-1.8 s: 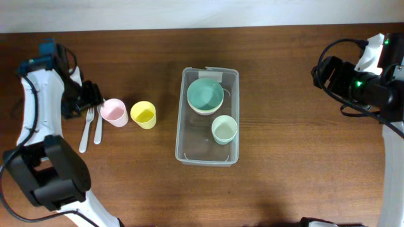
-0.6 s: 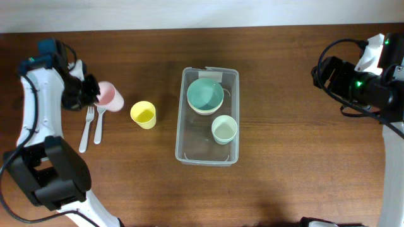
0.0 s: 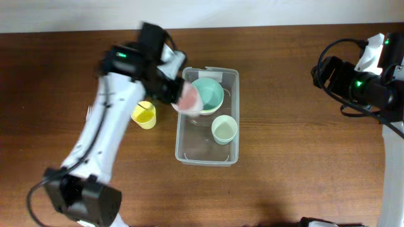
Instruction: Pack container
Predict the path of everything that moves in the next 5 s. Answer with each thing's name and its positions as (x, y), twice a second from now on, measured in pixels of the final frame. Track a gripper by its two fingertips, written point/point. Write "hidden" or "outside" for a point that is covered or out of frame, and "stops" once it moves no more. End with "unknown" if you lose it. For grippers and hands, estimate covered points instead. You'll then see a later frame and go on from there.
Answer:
pink cup: (188, 100) (193, 126) (198, 122) stops
yellow cup: (144, 115) (144, 115) (144, 115) hidden (144, 115) (145, 114) (149, 112) (161, 101) (184, 99) (197, 113) (197, 118)
robot's left gripper: (175, 95)/(175, 95) (183, 122)/(183, 122) (184, 118)/(188, 119) (177, 104)/(190, 109) (123, 95)/(147, 94) (128, 118)/(143, 115) (141, 115)/(141, 115) (144, 91)/(144, 91) (173, 101)/(173, 101) (183, 113)/(189, 114) (141, 92)/(160, 95)

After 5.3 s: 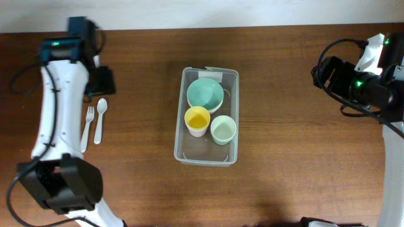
pale plastic fork: (86, 129) (86, 129) (86, 129) (86, 129) (84, 127) (100, 82) (177, 103) (202, 140) (206, 152) (207, 145) (207, 145)
robot's left gripper: (84, 96)/(109, 92) (78, 128)/(97, 125) (76, 127)/(93, 125) (80, 129)/(94, 128) (86, 130)/(88, 130) (102, 77)/(104, 77) (182, 98)/(183, 100) (207, 140)/(206, 142) (212, 134)/(210, 151) (179, 105)/(183, 138) (92, 84)/(124, 88)

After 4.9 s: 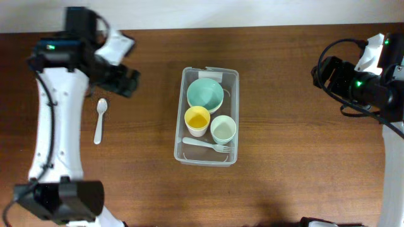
pale plastic spoon: (100, 120) (100, 120) (100, 120) (102, 120) (103, 118) (141, 81) (173, 108) (198, 135) (206, 149) (206, 153) (206, 153)
robot's left gripper: (102, 76)/(134, 86) (87, 110)/(115, 105) (97, 120)/(115, 117) (104, 119)/(107, 118) (105, 115)/(106, 115) (140, 69)/(142, 70) (184, 106)/(185, 107) (206, 136)/(206, 138) (211, 137)/(206, 157) (202, 92)/(204, 126) (64, 63)/(105, 65)

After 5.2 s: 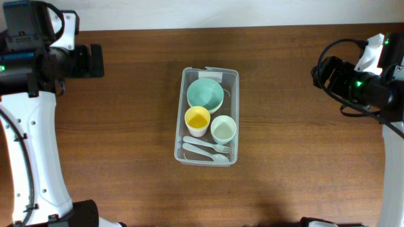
robot's left gripper: (59, 59)/(100, 59) (59, 59)/(100, 58) (60, 59)/(101, 58) (60, 59)/(101, 58) (60, 59)/(101, 58) (60, 59)/(101, 58) (62, 64)/(102, 63) (63, 67)/(108, 77) (98, 134)/(134, 143) (114, 146)/(147, 156) (116, 146)/(148, 157)
robot's right gripper: (313, 71)/(344, 85) (321, 72)/(354, 86) (324, 134)/(362, 144) (293, 152)/(323, 158) (289, 153)/(317, 159) stops

